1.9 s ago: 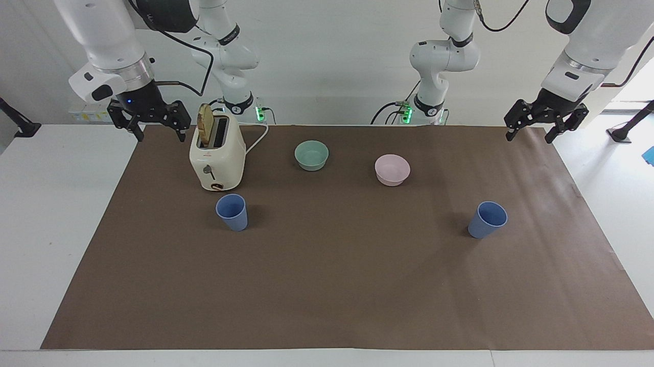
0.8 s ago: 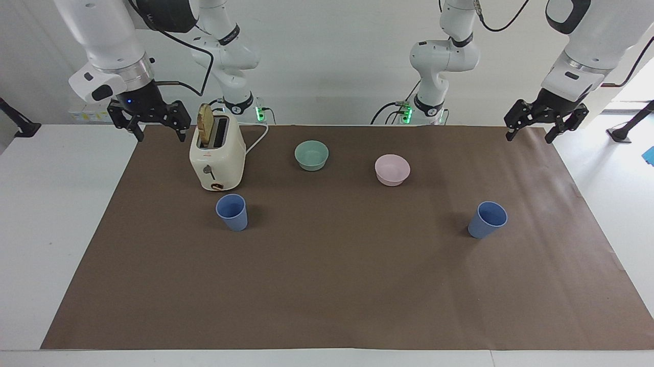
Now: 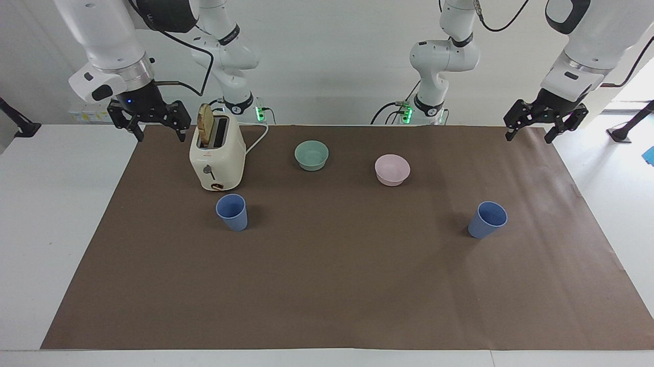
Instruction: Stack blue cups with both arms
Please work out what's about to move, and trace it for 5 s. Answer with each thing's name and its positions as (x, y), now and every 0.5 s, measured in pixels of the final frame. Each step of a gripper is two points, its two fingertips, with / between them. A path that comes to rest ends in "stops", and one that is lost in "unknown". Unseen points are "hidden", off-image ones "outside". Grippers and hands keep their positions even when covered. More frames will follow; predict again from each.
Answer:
blue cup: (487, 219) (487, 219) (487, 219) (487, 219) (487, 219) (487, 219) (487, 219) (487, 219) (477, 218) (435, 215) (394, 212)
robot's left gripper: (511, 138)/(548, 140) (511, 139)/(548, 140) (508, 142)/(545, 144) (504, 164)/(539, 166) (503, 181)/(536, 182) (495, 205)/(527, 207) (492, 216)/(522, 217) (500, 219)/(507, 219) (499, 219)/(501, 219) (454, 215)/(456, 215) (406, 211)/(407, 211)

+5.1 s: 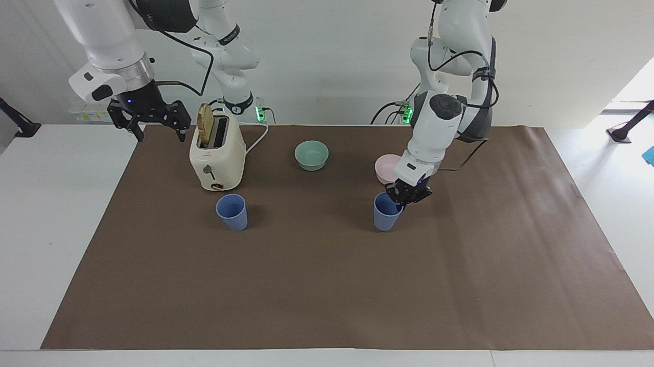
blue cup: (387, 211) (367, 207) stops
blue cup: (232, 211) (232, 211) (232, 211) (232, 211) (232, 211) (232, 211) (232, 211) (233, 213) (238, 206) (272, 192) (331, 186)
robot's left gripper: (399, 210)/(401, 210) (379, 206)/(381, 206) (371, 209)/(386, 209) (399, 189)/(429, 189) (466, 159)/(500, 162) (516, 134)/(553, 137) stops
robot's right gripper: (143, 138)/(181, 139) (143, 138)/(181, 139) (143, 138)/(181, 139) (143, 139)/(182, 139) (165, 166)/(200, 165) (193, 201)/(224, 199) (202, 213)/(232, 212) (217, 215)/(225, 215) (217, 209)/(219, 209) (260, 191)/(261, 191) (318, 180)/(320, 180)

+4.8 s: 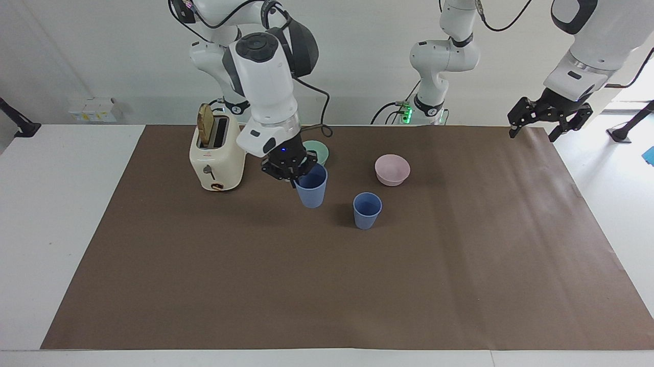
blue cup: (312, 186) (362, 187) (373, 193) (374, 196) (372, 197) (370, 201) (369, 206) stops
robot's right gripper: (294, 186)/(296, 185) (348, 183)/(350, 183) (357, 193)/(359, 193) (359, 195)/(361, 195) (357, 196)/(359, 196) (355, 200)/(356, 200) (354, 205)/(355, 205) (344, 205)/(366, 203) (309, 195)/(342, 192) (246, 184)/(282, 182) (194, 161)/(233, 161)

